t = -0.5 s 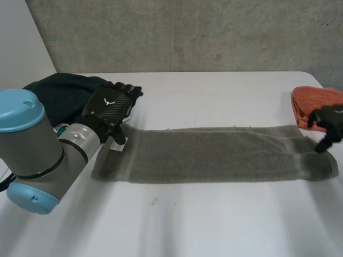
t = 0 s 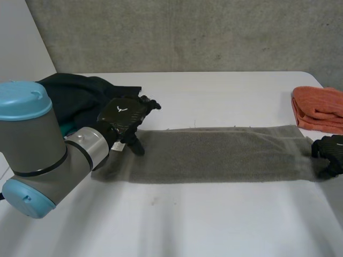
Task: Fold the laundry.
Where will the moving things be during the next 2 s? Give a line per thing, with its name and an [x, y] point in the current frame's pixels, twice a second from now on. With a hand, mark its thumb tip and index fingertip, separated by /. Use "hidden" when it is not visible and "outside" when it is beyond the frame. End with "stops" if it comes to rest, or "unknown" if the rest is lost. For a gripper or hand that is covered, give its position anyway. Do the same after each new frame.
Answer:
gray towel: [214, 154] [244, 162] [203, 158] [195, 162] [188, 165]
left robot hand: [141, 153]/[159, 107] [125, 158]/[142, 109] [104, 161]/[121, 109] [112, 160]/[130, 106] [121, 158]/[138, 103]
right robot hand: [320, 175]/[314, 156] outside [152, 175]/[150, 164] [174, 156]/[169, 142] [196, 137]/[189, 119]

